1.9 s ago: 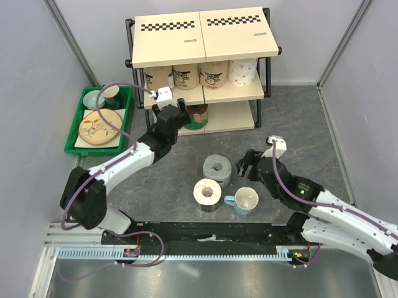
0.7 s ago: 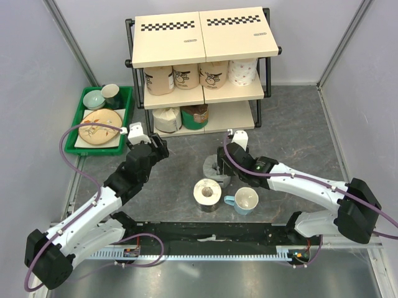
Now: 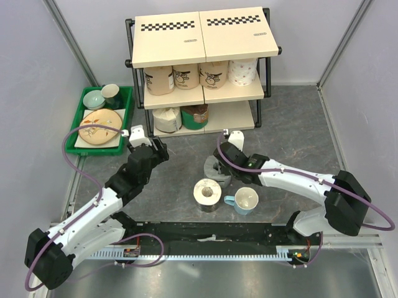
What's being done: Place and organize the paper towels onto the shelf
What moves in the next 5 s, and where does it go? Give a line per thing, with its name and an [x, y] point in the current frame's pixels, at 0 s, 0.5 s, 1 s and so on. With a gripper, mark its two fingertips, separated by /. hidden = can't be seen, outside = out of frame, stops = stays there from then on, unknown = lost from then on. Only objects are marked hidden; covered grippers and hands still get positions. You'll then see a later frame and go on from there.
grey wrapped paper roll: [218, 171] [228, 147] [224, 124] [221, 115] stops
robot's right gripper: [221, 165]/[230, 165] [234, 143]/[242, 144] [229, 117]/[237, 118] [227, 109]/[234, 111] [226, 110]/[233, 112] [225, 111]/[233, 112] [223, 109]/[236, 112] [229, 106]/[243, 109] [221, 135]/[235, 134] [209, 180]/[222, 175] [212, 188]/[224, 183]

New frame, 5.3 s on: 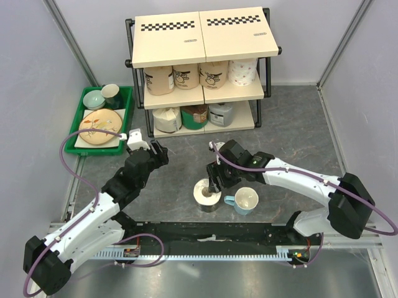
black wrapped paper roll with white top: [207, 195] [208, 191] [225, 160] [243, 136] [247, 118] [247, 115] [245, 111] stops
robot's right gripper: [210, 191]/[222, 185] [211, 187]/[219, 183] [235, 154]/[244, 155] [252, 134]/[260, 137] [252, 117]/[259, 121] [253, 114]/[259, 118] [250, 111]/[257, 115] [248, 109]/[257, 115] [248, 105]/[259, 111] [253, 108]/[264, 115] [265, 121]/[281, 130]

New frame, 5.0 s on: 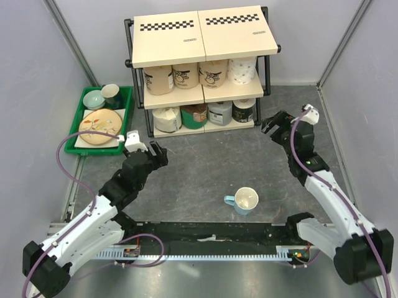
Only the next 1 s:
robot's left gripper: [148, 153]/[165, 149] [142, 157]/[160, 151] [138, 158]/[156, 152]
robot's right gripper: [264, 120]/[279, 129] [282, 143]/[299, 154] [282, 153]/[299, 164]

